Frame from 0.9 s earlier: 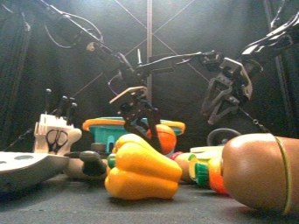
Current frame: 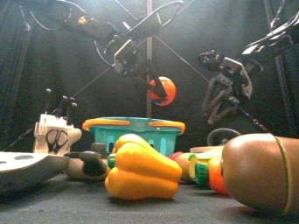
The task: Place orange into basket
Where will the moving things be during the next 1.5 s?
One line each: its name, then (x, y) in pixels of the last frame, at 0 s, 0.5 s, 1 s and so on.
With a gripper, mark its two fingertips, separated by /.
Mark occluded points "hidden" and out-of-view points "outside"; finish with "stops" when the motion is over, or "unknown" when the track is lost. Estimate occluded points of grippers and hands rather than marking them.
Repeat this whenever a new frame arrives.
orange toy fruit: (162, 91) (149, 101) (142, 117) hidden
left gripper: (166, 99)/(158, 92) (155, 105)/(145, 100) (148, 120)/(137, 115) (149, 121)/(134, 116)

